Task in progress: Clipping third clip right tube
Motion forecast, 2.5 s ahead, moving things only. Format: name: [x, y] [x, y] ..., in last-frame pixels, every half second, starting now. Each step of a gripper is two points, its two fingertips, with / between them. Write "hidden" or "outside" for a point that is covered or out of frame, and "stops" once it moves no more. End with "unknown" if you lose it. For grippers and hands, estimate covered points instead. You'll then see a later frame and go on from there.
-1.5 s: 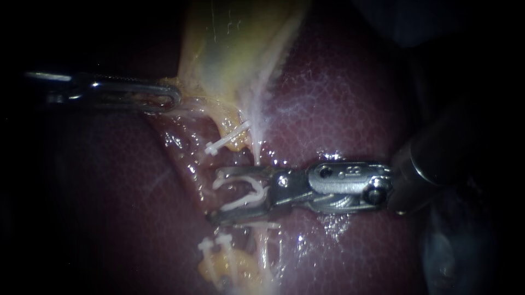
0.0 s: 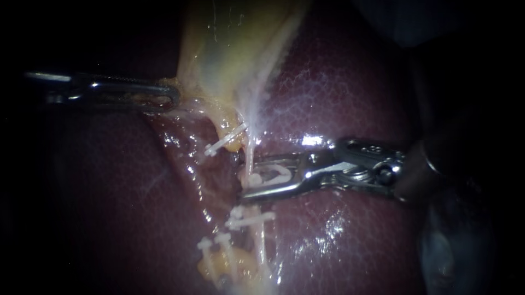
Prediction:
white surgical clip: [269, 177] [262, 159] [258, 151] [247, 155] [242, 153] [243, 164]
right gripper: [240, 164]/[239, 198] [230, 148]/[231, 177] [225, 142]/[227, 167] [217, 151]/[219, 167] [211, 151]/[212, 160] [208, 149]/[210, 180]

